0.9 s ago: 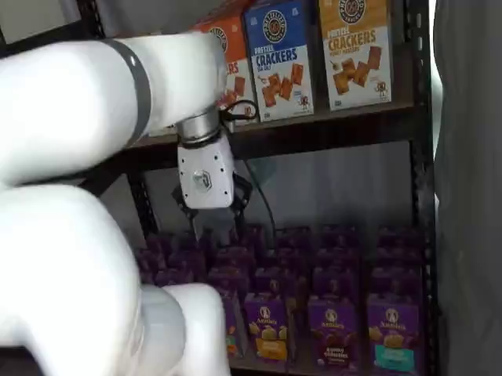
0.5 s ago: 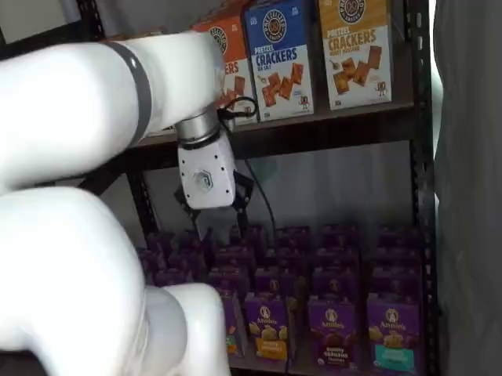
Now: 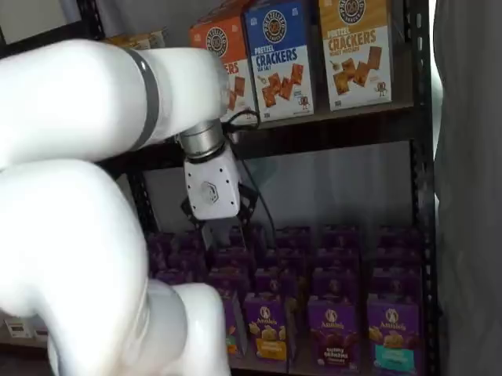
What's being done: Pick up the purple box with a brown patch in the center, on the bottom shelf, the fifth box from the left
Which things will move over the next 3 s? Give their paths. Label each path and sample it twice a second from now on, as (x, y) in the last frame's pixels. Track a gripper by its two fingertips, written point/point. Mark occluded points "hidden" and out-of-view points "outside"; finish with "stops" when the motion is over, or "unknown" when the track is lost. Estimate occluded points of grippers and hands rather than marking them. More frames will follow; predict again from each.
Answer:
gripper: (211, 242)/(248, 239) (218, 269)/(254, 267) (229, 293)/(263, 292) (238, 312)/(271, 312) (247, 322)/(279, 322) (259, 329)/(291, 329) (271, 325)/(302, 326)

